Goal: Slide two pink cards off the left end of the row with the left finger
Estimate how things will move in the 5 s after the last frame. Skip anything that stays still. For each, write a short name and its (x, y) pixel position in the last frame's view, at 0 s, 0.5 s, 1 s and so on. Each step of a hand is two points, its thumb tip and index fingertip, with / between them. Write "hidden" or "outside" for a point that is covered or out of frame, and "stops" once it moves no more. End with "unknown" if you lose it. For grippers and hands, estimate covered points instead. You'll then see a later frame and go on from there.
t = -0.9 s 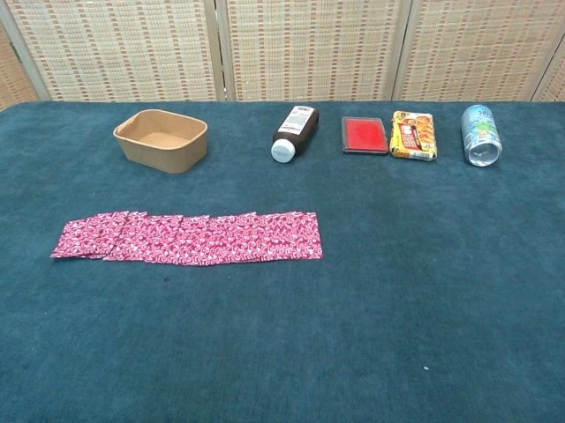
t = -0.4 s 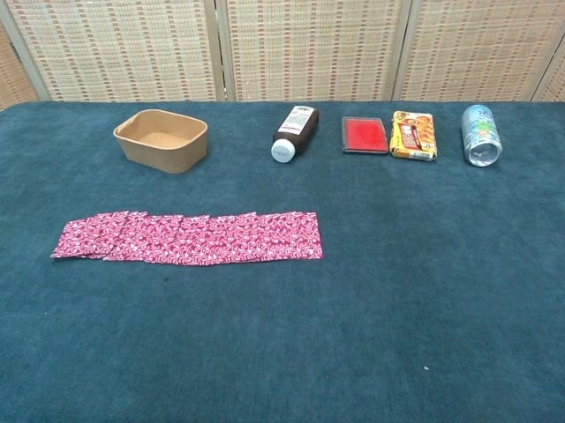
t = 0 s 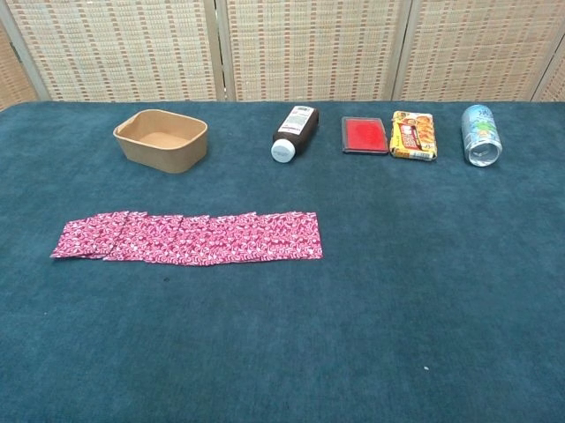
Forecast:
pink patterned card: (79, 237) (79, 237) (79, 237) (79, 237) (79, 237) (71, 238) (34, 238) (26, 238) stops
left robot hand: outside (0, 257)/(29, 203) (0, 280)/(62, 231) (0, 285)/(65, 234) (0, 290)/(67, 239) (0, 295)/(59, 241) (0, 293)/(24, 237) (0, 279)/(27, 219) (1, 277)/(50, 213) (10, 288)/(90, 223) (31, 295)/(109, 229)

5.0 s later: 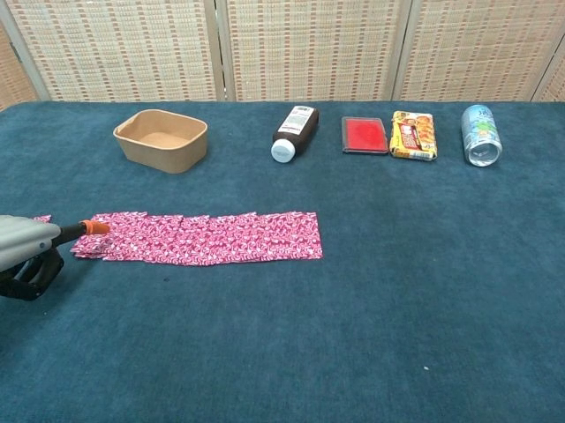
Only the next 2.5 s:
pink patterned card: (22, 238) (22, 238) (22, 238) (16, 232) (15, 229) (14, 227)
pink patterned card: (101, 233) (102, 232) (72, 223) (49, 211) (48, 204) (48, 202)
left robot hand: (31, 295)/(109, 229) (36, 305)/(115, 240) (11, 299)/(87, 233) (0, 280)/(64, 221) (11, 270)/(73, 214) (6, 248)/(56, 186)

